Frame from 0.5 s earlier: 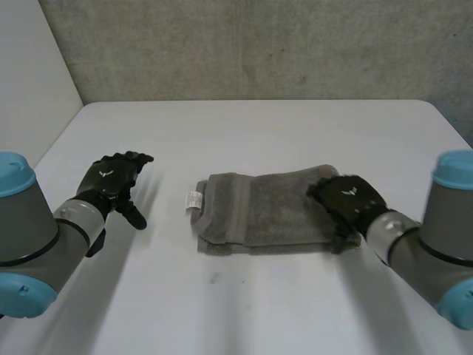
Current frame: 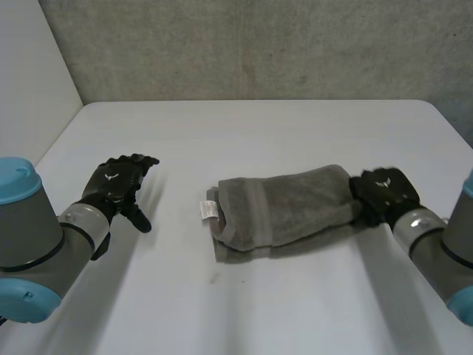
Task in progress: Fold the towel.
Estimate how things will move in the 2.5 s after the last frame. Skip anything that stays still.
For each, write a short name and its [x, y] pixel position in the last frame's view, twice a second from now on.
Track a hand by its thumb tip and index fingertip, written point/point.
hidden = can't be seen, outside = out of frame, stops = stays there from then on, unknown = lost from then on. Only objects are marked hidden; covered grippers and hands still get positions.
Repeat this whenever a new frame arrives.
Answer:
gray towel: [285, 212] [250, 214] [255, 215] [248, 216] [242, 218] [242, 217]
left robot hand: [147, 229]/[158, 162] [145, 211]/[156, 140] [217, 228]/[227, 162] [223, 246]/[225, 185] [179, 208]/[178, 137] [133, 139]/[132, 53]
right robot hand: [364, 224]/[352, 190] [221, 260]/[192, 231] [289, 233]/[271, 182] [298, 236]/[280, 178] [314, 205]/[299, 141] [354, 143]/[347, 65]

